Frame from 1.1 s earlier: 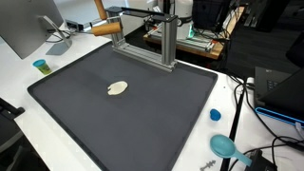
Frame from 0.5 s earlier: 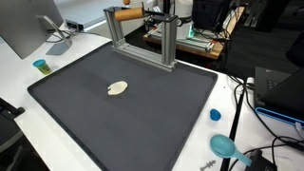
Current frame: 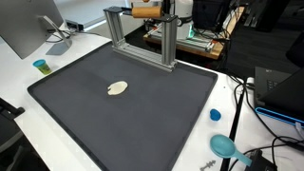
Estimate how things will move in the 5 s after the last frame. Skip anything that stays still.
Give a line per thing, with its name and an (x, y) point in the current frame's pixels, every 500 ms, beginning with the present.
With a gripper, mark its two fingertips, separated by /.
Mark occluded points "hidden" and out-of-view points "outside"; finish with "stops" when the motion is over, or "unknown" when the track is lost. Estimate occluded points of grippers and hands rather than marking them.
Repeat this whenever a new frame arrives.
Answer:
wooden roller with handle: (146, 8) (141, 9) (143, 14) (146, 19) (146, 20) (145, 21) (147, 23) (151, 26) stops
gripper: outside outside outside outside outside outside outside outside (146, 0)/(155, 1) (147, 1)/(156, 2) (148, 1)/(158, 2)

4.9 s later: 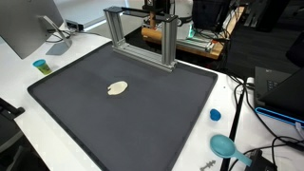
gripper: (148, 1)/(156, 2) outside/(167, 1) outside/(168, 0) (148, 3)/(164, 7) (147, 3)/(162, 10) outside/(161, 5) outside/(160, 3) outside/(166, 3) (149, 0)/(166, 6) (145, 2)/(162, 8) (146, 0)/(163, 4)

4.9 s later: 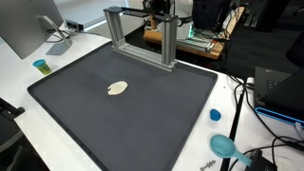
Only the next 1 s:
gripper: (146, 1)/(162, 5) outside outside

